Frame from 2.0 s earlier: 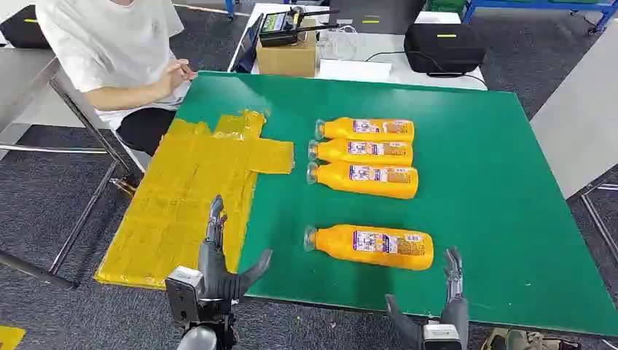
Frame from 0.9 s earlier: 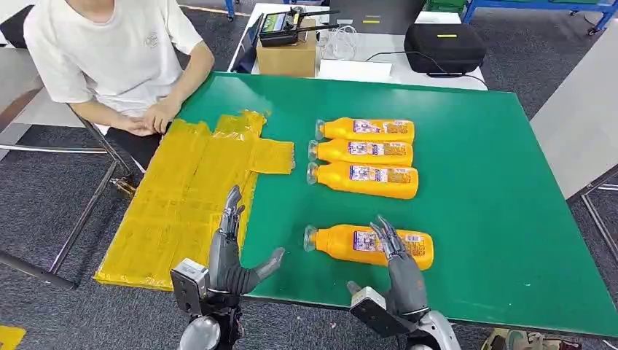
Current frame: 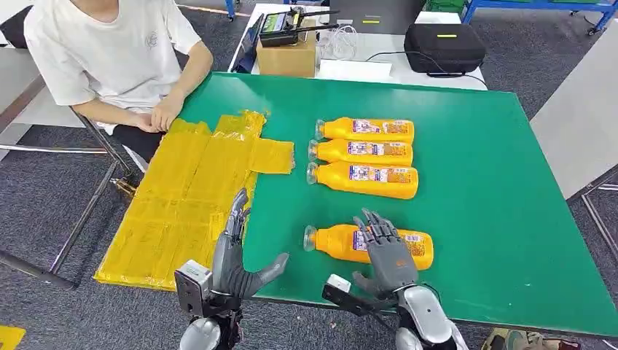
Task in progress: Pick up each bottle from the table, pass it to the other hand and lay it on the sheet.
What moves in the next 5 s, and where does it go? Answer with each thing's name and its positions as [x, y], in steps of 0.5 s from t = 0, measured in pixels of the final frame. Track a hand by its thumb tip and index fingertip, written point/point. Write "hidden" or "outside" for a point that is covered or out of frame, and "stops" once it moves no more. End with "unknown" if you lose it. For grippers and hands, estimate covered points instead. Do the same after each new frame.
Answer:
orange detergent bottle: [371, 247] [371, 247] [371, 247] [370, 244] [367, 233] [370, 215] [362, 186] [306, 194] [274, 221] [265, 234] [265, 233]
left robot hand: [287, 254]/[243, 189] [284, 254]/[240, 191] [279, 256]/[235, 194] [277, 255]/[233, 195] [278, 252]/[234, 192] [284, 257]/[244, 194] [301, 277]/[272, 206] [305, 275]/[273, 197] [287, 257]/[240, 196] [286, 253]/[260, 185] [288, 251]/[269, 184]
right robot hand: [354, 275]/[355, 218] [366, 270]/[365, 214] [385, 273]/[387, 218] [392, 269]/[394, 218] [388, 258]/[388, 219] [378, 244]/[390, 209] [342, 228]/[382, 195] [297, 238]/[327, 196] [282, 269]/[293, 215] [278, 274]/[285, 218] [277, 274]/[287, 221]
human hand on the left: [152, 117]/[159, 130] [155, 122]/[162, 135] [158, 130]/[165, 139] stops
human hand on the right: [153, 112]/[155, 129] [150, 115]/[155, 131] [153, 119]/[158, 132] [159, 120]/[162, 133] stops

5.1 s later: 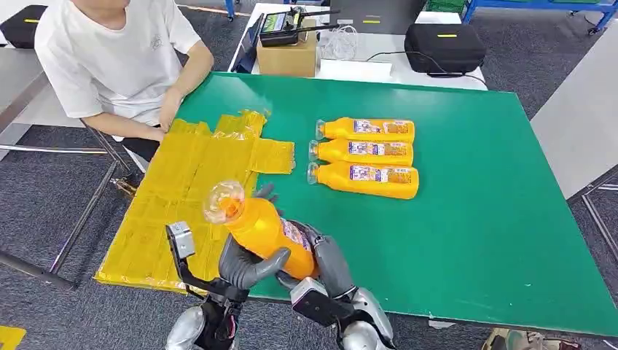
orange detergent bottle: [266, 233] [256, 228] [249, 205] [233, 220] [222, 214] [222, 216] [226, 221] [188, 165] [195, 143] stops
orange detergent bottle: [365, 179] [365, 179] [365, 179] [364, 179] [365, 200] [368, 237] [365, 255] [365, 255] [365, 254] [365, 252] [364, 243]
left robot hand: [288, 250]/[270, 185] [274, 242]/[259, 199] [268, 225]/[238, 187] [259, 235]/[244, 198] [248, 230]/[240, 188] [239, 231]/[238, 176] [239, 225]/[224, 164] [205, 213]/[173, 145] [229, 242]/[202, 160] [259, 274]/[240, 178] [266, 278]/[252, 179]
right robot hand: [277, 274]/[287, 221] [261, 286]/[278, 213] [291, 273]/[298, 205] [304, 267]/[300, 204] [306, 260]/[300, 201] [300, 264]/[299, 202] [288, 277]/[300, 207] [310, 286]/[320, 221] [352, 287]/[354, 228] [372, 287]/[374, 230] [373, 272]/[371, 224]
human hand on the left: [160, 131]/[166, 140] [160, 131]/[166, 140] [125, 96]/[138, 106] [227, 94]/[238, 99] [328, 166]/[346, 176] [317, 193]/[335, 203] [266, 165]/[281, 173] [164, 144]/[172, 154] [150, 122]/[162, 134] [144, 125]/[151, 136] [152, 129]/[157, 139]

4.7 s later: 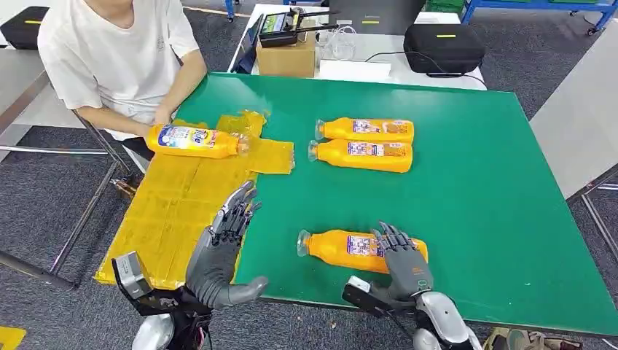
orange detergent bottle: [365, 251] [363, 238] [361, 229] [344, 219] [302, 224] [263, 231] [248, 221] [239, 206] [230, 191] [218, 202] [207, 213]
left robot hand: [266, 281]/[250, 182] [267, 277]/[253, 177] [267, 276]/[254, 178] [275, 263]/[250, 180] [289, 265]/[252, 191] [286, 257]/[262, 178] [273, 242]/[251, 173] [260, 226]/[236, 173] [247, 211]/[220, 172] [238, 222]/[226, 178] [229, 233]/[232, 184]
right robot hand: [372, 286]/[374, 230] [374, 262]/[370, 220] [374, 251]/[375, 215] [341, 250]/[363, 211] [304, 258]/[321, 208] [286, 267]/[287, 210] [286, 265]/[288, 203] [288, 261]/[298, 194] [290, 257]/[307, 185] [294, 257]/[308, 185] [298, 256]/[308, 185]
human hand on the left: [152, 128]/[156, 137] [153, 131]/[157, 140] [152, 133]/[156, 145] [149, 132]/[154, 143] [149, 131]/[154, 143] [149, 131]/[154, 143] [149, 131]/[154, 143] [149, 131]/[154, 143] [150, 131]/[154, 143] [226, 131]/[237, 138] [303, 131]/[320, 133]

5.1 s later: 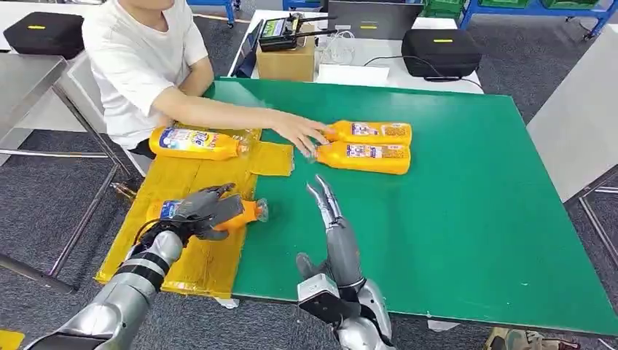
orange detergent bottle: [205, 215] [205, 216] [204, 215] [190, 197] [187, 168] stops
orange detergent bottle: [361, 158] [359, 208] [353, 244] [353, 246] [352, 245] [352, 245] [351, 234] [351, 233] [343, 227] [340, 221] [323, 229]
left robot hand: [227, 235]/[234, 186] [244, 233]/[236, 179] [216, 204]/[189, 150] [203, 204]/[143, 138] [229, 210]/[167, 130] [240, 208]/[183, 130] [255, 208]/[208, 131] [257, 213]/[223, 144] [257, 220]/[226, 151] [257, 222]/[225, 153] [225, 203]/[160, 149]
right robot hand: [299, 256]/[308, 185] [301, 254]/[308, 187] [283, 264]/[309, 194] [344, 281]/[358, 223] [376, 276]/[385, 220] [374, 279]/[378, 220] [368, 261]/[376, 203] [370, 255]/[381, 202] [371, 246]/[374, 198] [368, 242]/[368, 203] [348, 260]/[356, 220]
human hand on the left: [319, 131]/[336, 132] [325, 186]/[341, 199] [300, 204]/[317, 214] [186, 179]/[186, 193] [166, 145]/[171, 158] [158, 133]/[163, 145] [153, 127]/[158, 137] stops

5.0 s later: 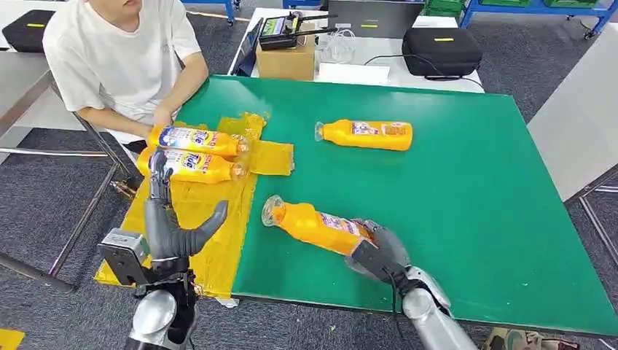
orange detergent bottle: [323, 229] [332, 228] [311, 232] [296, 221] [293, 205] [283, 197] [272, 189] [250, 204] [223, 225] stops
orange detergent bottle: [365, 134] [366, 134] [367, 133] [367, 133] [367, 133] [367, 133] [367, 133] [367, 144] [366, 158] [358, 215] [354, 243]
left robot hand: [225, 203]/[160, 149] [271, 237]/[228, 171] [301, 251]/[272, 178] [314, 252]/[283, 189] [315, 246]/[276, 196] [302, 232]/[260, 185] [289, 217]/[245, 173] [266, 228]/[234, 185] [239, 245]/[226, 203] [229, 247]/[224, 195] [237, 253]/[229, 196]
right robot hand: [348, 260]/[356, 220] [337, 267]/[359, 231] [312, 276]/[335, 236] [298, 269]/[320, 224] [300, 256]/[323, 210] [308, 254]/[326, 203] [315, 252]/[329, 197] [347, 260]/[354, 205] [385, 271]/[384, 216] [392, 270]/[389, 218] [392, 269]/[392, 217]
human hand on the left: [153, 129]/[158, 139] [153, 127]/[158, 138] [153, 127]/[158, 137] [153, 127]/[158, 137] [153, 123]/[158, 134] [154, 114]/[156, 126] [154, 104]/[154, 118] [230, 120]/[236, 131] [325, 141]/[340, 151] [335, 174]/[350, 185] [248, 174]/[260, 184]

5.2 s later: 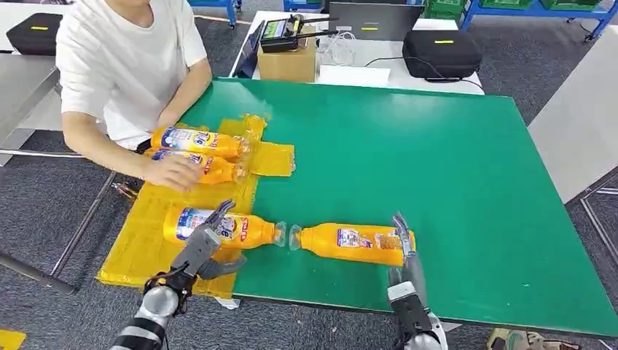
orange detergent bottle: [221, 228] [219, 229] [173, 189] [180, 187] [182, 186] [182, 184] stops
orange detergent bottle: [354, 244] [354, 244] [354, 244] [354, 243] [349, 236] [336, 223] [321, 219] [305, 215] [346, 191] [353, 183] [308, 200]
left robot hand: [243, 258]/[233, 201] [267, 247]/[225, 176] [254, 236]/[198, 160] [268, 238]/[214, 157] [282, 239]/[233, 156] [290, 238]/[244, 154] [290, 238]/[246, 158] [290, 239]/[248, 161] [312, 281]/[293, 197] [323, 298]/[314, 208] [316, 275]/[297, 183]
right robot hand: [392, 270]/[394, 217] [355, 278]/[384, 224] [380, 287]/[393, 232] [385, 277]/[388, 221] [369, 261]/[369, 208] [359, 243]/[352, 200] [345, 243]/[340, 203] [331, 243]/[328, 206] [337, 228]/[366, 199] [330, 229]/[373, 197] [306, 254]/[334, 201]
human hand on the left: [193, 164]/[204, 173] [181, 204]/[179, 223] [127, 171]/[134, 182] [138, 167]/[144, 178] [145, 165]/[150, 175] [146, 158]/[149, 169] [147, 139]/[148, 156] [148, 121]/[146, 143] [150, 122]/[149, 140] stops
human hand on the right: [157, 123]/[161, 134] [155, 120]/[159, 132] [155, 120]/[159, 132] [155, 120]/[161, 130] [155, 130]/[166, 130] [154, 129]/[164, 131] [147, 127]/[151, 138] [140, 125]/[138, 145] [143, 121]/[143, 140] stops

